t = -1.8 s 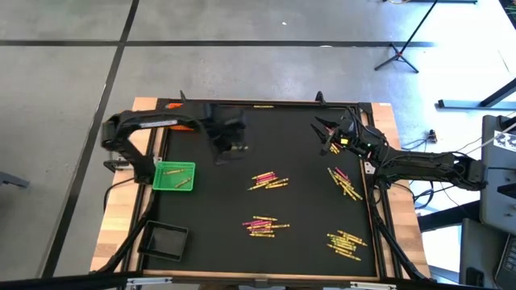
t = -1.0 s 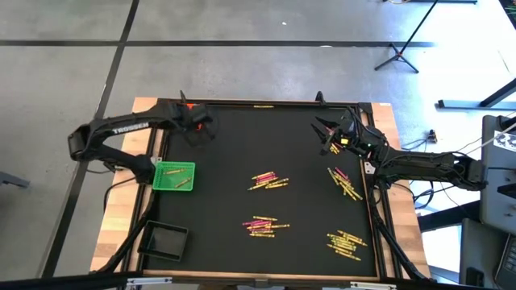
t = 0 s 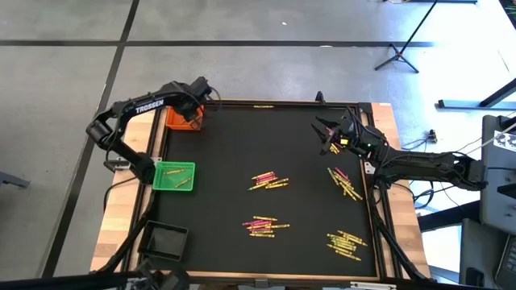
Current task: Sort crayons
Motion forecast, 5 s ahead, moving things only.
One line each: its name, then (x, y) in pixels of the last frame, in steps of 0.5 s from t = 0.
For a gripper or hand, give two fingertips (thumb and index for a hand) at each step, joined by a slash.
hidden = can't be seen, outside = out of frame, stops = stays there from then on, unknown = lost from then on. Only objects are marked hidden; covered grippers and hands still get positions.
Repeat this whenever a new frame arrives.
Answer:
yellow crayon: (264, 106) (264, 106) (264, 106) (264, 106) (264, 106) (265, 106) (266, 109) (265, 116) (263, 125) (262, 130) (261, 131)
left gripper: (190, 121)/(198, 125) (214, 116)/(219, 120) (238, 112)/(239, 116) (261, 107)/(259, 111) (260, 107)/(257, 112) (260, 107)/(258, 112) (261, 108)/(259, 113) (261, 113)/(258, 118) (260, 121)/(257, 124) stops
human hand: outside outside outside (243, 267)/(235, 258) (239, 266)/(232, 256) (235, 268)/(229, 257) (227, 270)/(222, 257) (222, 269)/(219, 256) (220, 271)/(218, 260) (221, 272)/(222, 262) (224, 273)/(233, 261)

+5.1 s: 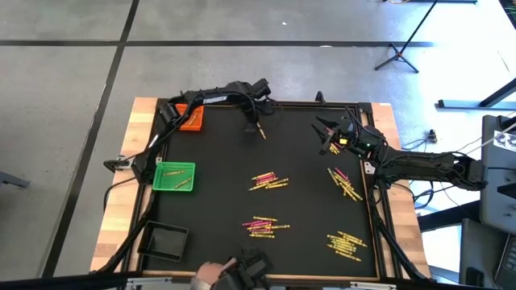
yellow crayon: (261, 131) (259, 130) (263, 130) (259, 131) (258, 131) (256, 132) (255, 133) (254, 134) (245, 137) (223, 141) (195, 147)
left gripper: (260, 125)/(256, 126) (260, 127)/(256, 129) (263, 127)/(259, 129) (260, 127)/(255, 129) (258, 126)/(254, 129) (256, 127)/(252, 130) (255, 130)/(252, 133) (253, 132)/(252, 135) (245, 135)/(244, 139) (222, 140)/(223, 144) (192, 147)/(194, 150)
human hand: (225, 273)/(235, 260) (227, 275)/(240, 263) (227, 275)/(239, 265) (227, 273)/(241, 262) (226, 271)/(239, 260) (219, 271)/(226, 263) (223, 280)/(231, 271) outside outside outside outside

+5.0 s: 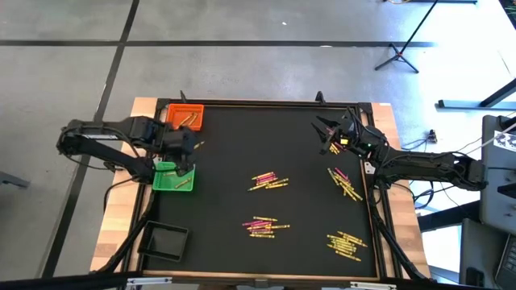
yellow crayon: (195, 147) hidden hidden hidden (177, 173) stops
left gripper: (192, 147)/(194, 150) (182, 161)/(185, 164) (177, 169)/(179, 176) (190, 166)/(192, 175) (210, 165)/(210, 175) (240, 167)/(239, 176) (252, 172)/(251, 181) (255, 174)/(254, 183) (258, 174)/(257, 182) stops

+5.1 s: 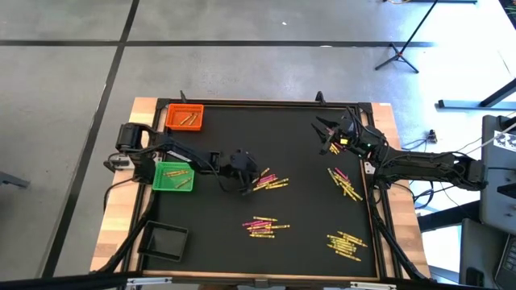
orange-yellow crayon: (261, 175) (261, 175) (261, 175) (261, 176) (258, 170) (241, 141) hidden hidden hidden hidden hidden
left gripper: (256, 175)/(258, 180) (256, 175)/(258, 180) (258, 174)/(259, 180) (257, 175)/(258, 179) (254, 169)/(255, 173) (235, 141)/(237, 144) (217, 126)/(219, 130) (199, 121)/(200, 124) (182, 118)/(185, 120) (177, 118)/(185, 121) (212, 125)/(214, 133)

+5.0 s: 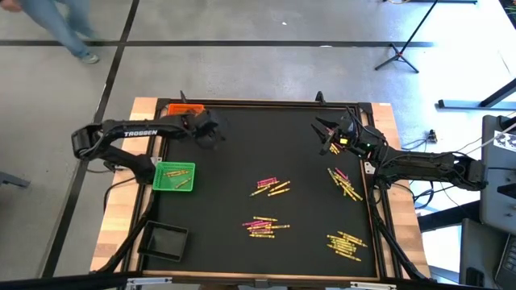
pink crayon: (266, 180) (266, 180) (266, 180) (266, 180) (266, 180) (266, 180) (266, 179) (266, 177) (267, 167) stops
pink crayon: (267, 182) (267, 182) (267, 182) (267, 182) (267, 182) (267, 182) (267, 182) (267, 179) (267, 169) (267, 168) (267, 173)
left gripper: (212, 125)/(214, 133) (237, 155)/(236, 164) (252, 171)/(250, 181) (261, 177)/(260, 186) (262, 177)/(261, 186) (262, 178)/(261, 186) (260, 179)/(260, 184) (260, 176)/(260, 181) (260, 165)/(260, 170) stops

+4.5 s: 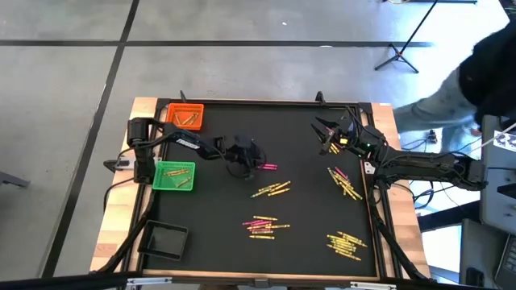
pink crayon: (268, 165) (267, 165) (267, 165) (259, 171) (227, 200) (196, 230) hidden (159, 244) stops
pink crayon: (267, 168) (267, 173) (266, 177) (266, 181) stops
left gripper: (261, 164)/(260, 168) (261, 164)/(260, 168) (260, 164)/(260, 168) (253, 169)/(253, 173) (221, 198)/(220, 202) (186, 229)/(185, 233) (164, 239)/(165, 243) (167, 235)/(168, 242) (201, 210)/(197, 218) (234, 186)/(231, 195) (256, 181)/(254, 190)
right gripper: (314, 118)/(310, 124) (314, 118)/(310, 125) (313, 119)/(310, 126) (312, 122)/(309, 130) (308, 129)/(306, 141) stops

